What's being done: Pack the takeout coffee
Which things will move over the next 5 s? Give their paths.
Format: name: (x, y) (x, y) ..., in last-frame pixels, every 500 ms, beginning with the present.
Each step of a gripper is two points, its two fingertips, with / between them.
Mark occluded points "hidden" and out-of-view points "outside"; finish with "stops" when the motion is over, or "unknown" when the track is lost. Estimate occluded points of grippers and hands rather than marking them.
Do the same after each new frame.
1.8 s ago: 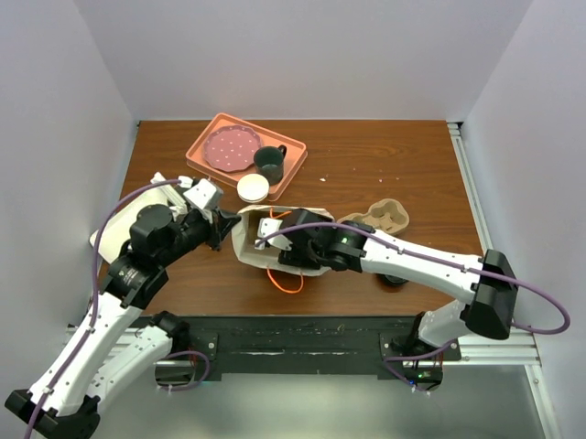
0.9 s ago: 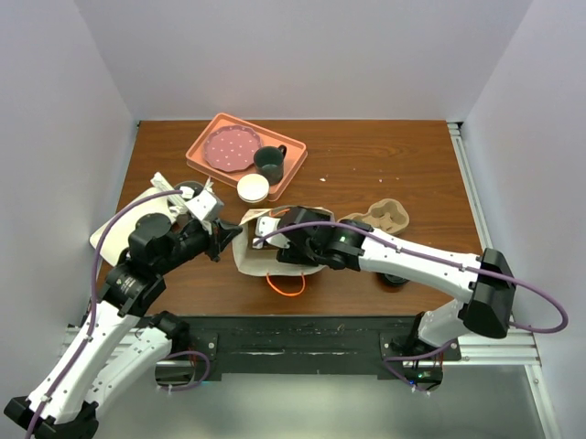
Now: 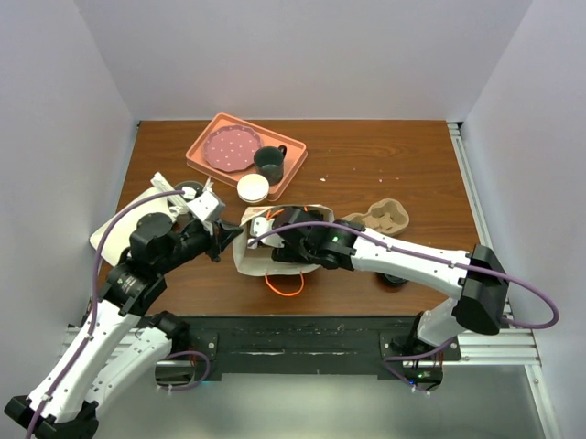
robot's right gripper: (301, 244)/(305, 219) (304, 245)/(308, 220) (305, 244)/(307, 219) (304, 244)/(304, 219) (304, 247)/(302, 222) (303, 244)/(300, 219) (302, 241)/(299, 216) (298, 239)/(296, 215) (297, 238)/(295, 214) (299, 239)/(298, 208) (302, 241)/(301, 208)

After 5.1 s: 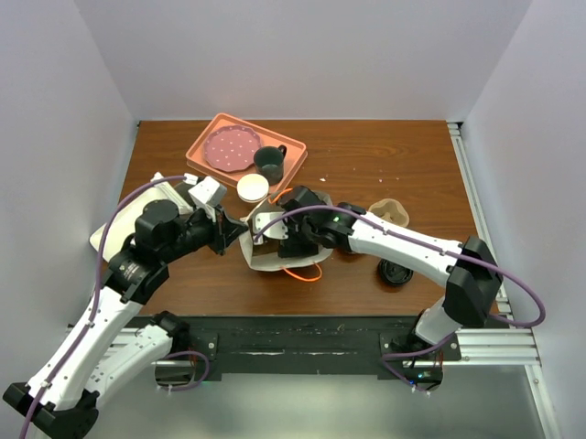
paper bag with orange handles: (287, 233) (289, 232) (289, 231) (289, 229) (289, 227) (289, 224) (289, 219) stops
robot's left gripper: (247, 225)/(247, 225) (248, 225)/(248, 225) (249, 223)/(249, 223) (249, 217)/(249, 217) (248, 208)/(250, 208) (249, 190)/(256, 191) (244, 175)/(255, 178) (193, 143)/(218, 143) (203, 176)/(222, 178) (206, 182)/(220, 184) (202, 179)/(210, 180)
robot's right gripper: (302, 241)/(301, 208) (305, 243)/(303, 209) (306, 239)/(304, 205) (304, 231)/(305, 200) (299, 222)/(300, 201) (296, 216)/(297, 196) (299, 194)/(303, 176) (302, 151)/(324, 135) (308, 147)/(342, 133) (319, 153)/(356, 136) (318, 153)/(356, 135)

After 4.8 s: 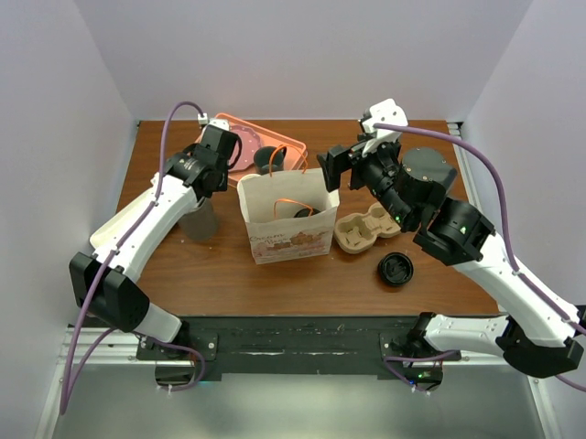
white wrapped straw: hidden hidden hidden (193, 162) (206, 135) (247, 168) (253, 204) (262, 221) hidden hidden hidden
robot's left gripper: (199, 180)/(213, 181) (207, 180)/(208, 180) (195, 177)/(195, 177) (175, 138)/(175, 138) (175, 122)/(175, 122) (218, 155)/(218, 155) (230, 183)/(230, 183) (232, 179)/(248, 185) (231, 172)/(257, 189) (226, 174)/(251, 192) (223, 173)/(249, 191)
robot's right gripper: (319, 153)/(357, 135) (318, 153)/(355, 135) (316, 154)/(354, 135) (312, 154)/(349, 135) (319, 149)/(357, 130) (334, 140)/(376, 123) (335, 146)/(375, 132) (318, 167)/(356, 152) (316, 161)/(355, 151) (322, 166)/(359, 160) (324, 164)/(361, 157)

